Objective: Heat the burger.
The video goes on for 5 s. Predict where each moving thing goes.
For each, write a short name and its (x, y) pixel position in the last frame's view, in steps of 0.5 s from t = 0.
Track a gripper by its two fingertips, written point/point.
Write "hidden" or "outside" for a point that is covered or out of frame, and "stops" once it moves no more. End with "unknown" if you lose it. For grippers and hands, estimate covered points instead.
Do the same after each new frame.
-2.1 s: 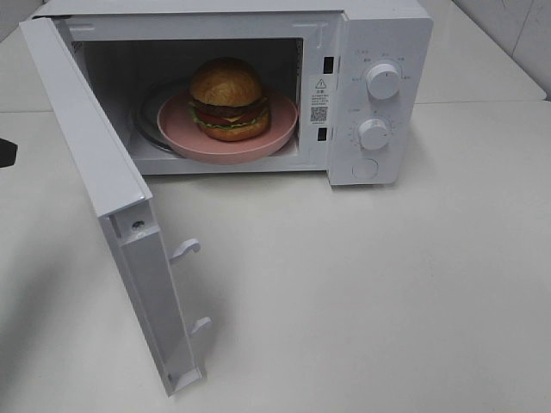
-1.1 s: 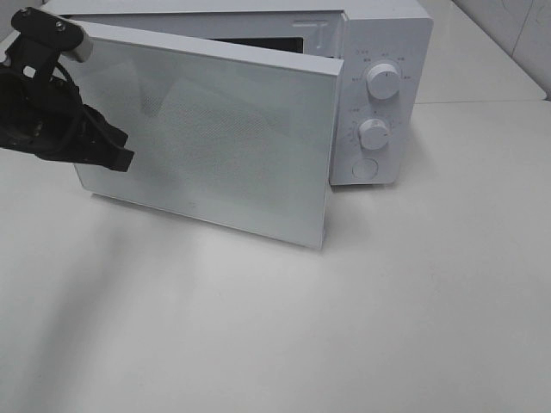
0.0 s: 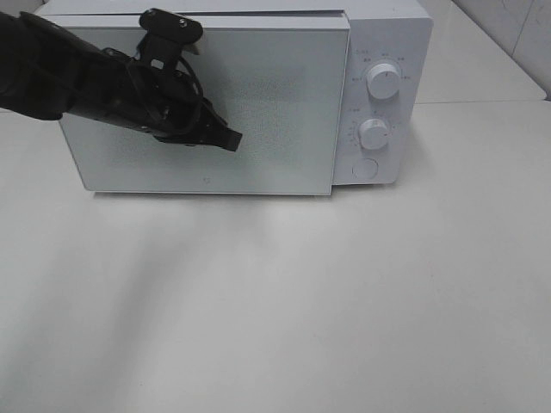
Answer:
left gripper: (222, 128)/(225, 123) (265, 120)/(267, 115) (278, 124)/(280, 119) (280, 111)/(282, 105) (219, 112)/(229, 89) (112, 131)/(134, 79) outside outside outside outside outside

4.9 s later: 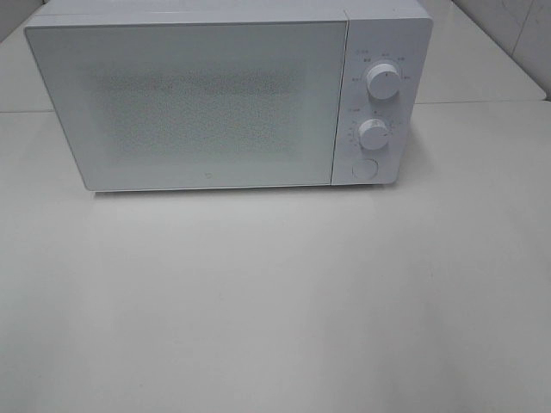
right gripper: outside outside (502, 52)/(536, 40) (451, 82)/(479, 78) (375, 125)/(401, 123) (362, 145)/(393, 146) (359, 121)/(391, 123) (359, 133)/(392, 134) (357, 143)/(392, 142) (352, 142)/(391, 141) (352, 139)/(391, 138)

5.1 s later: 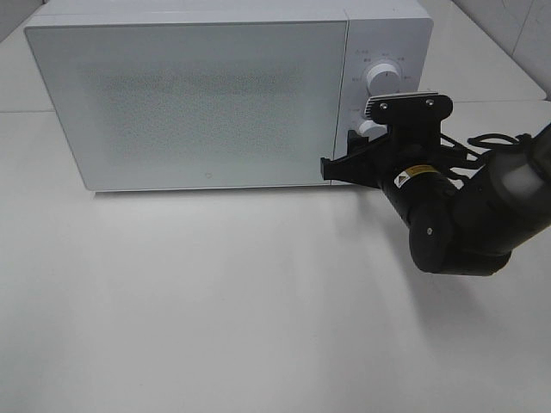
right gripper: (353, 137)/(391, 137) (358, 134)/(388, 135) (359, 134)/(387, 135) (364, 128)/(382, 141) (370, 122)/(376, 148) (370, 118)/(373, 153) (369, 115)/(372, 159) (360, 112)/(369, 162) (334, 112)/(371, 152) (365, 119)/(410, 141) (397, 126)/(449, 129)

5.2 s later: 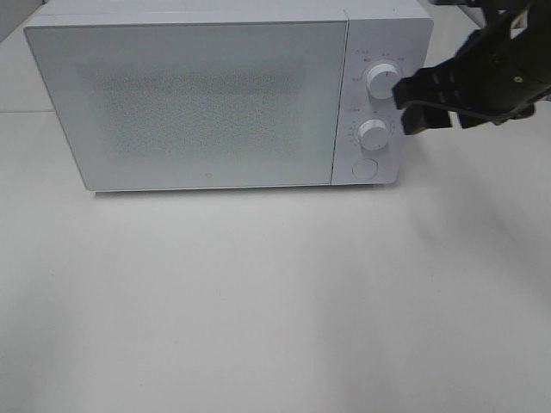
right gripper: (410, 129)/(465, 124) (502, 182)/(549, 177) outside outside outside outside outside outside outside outside (453, 114)/(460, 113)

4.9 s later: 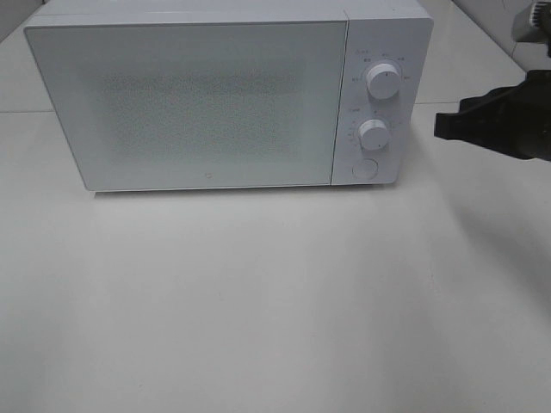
white microwave door: (192, 102) (192, 102) (192, 102) (192, 102) (192, 102) (192, 102) (192, 102) (192, 102) (192, 102) (185, 122) (161, 162)
right gripper: (461, 108)/(468, 107) (420, 137)/(426, 138) (379, 166)/(383, 168) (357, 179)/(360, 183) (358, 174)/(360, 178) (368, 162)/(370, 167) (364, 169)/(365, 174) (357, 166)/(359, 171) (354, 167)/(356, 172) stops

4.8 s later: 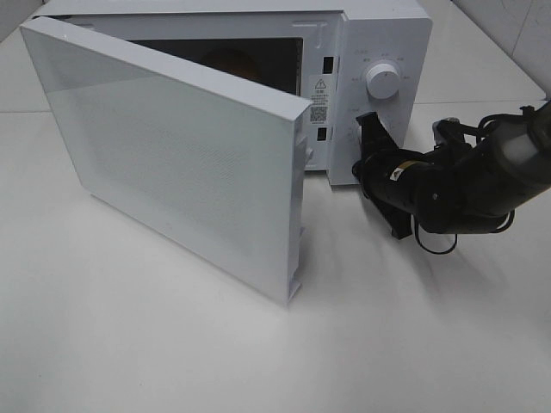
white microwave door: (176, 152) (139, 178) (103, 203) stops
right gripper: (354, 167)/(356, 172) (353, 174)/(355, 179) (351, 182)/(354, 186) (346, 212)/(351, 214) (365, 238)/(370, 240) (363, 234)/(369, 237) (317, 240)/(324, 244) (261, 191)/(269, 195) (220, 174)/(229, 177) (207, 169)/(214, 173) (209, 165)/(216, 170)

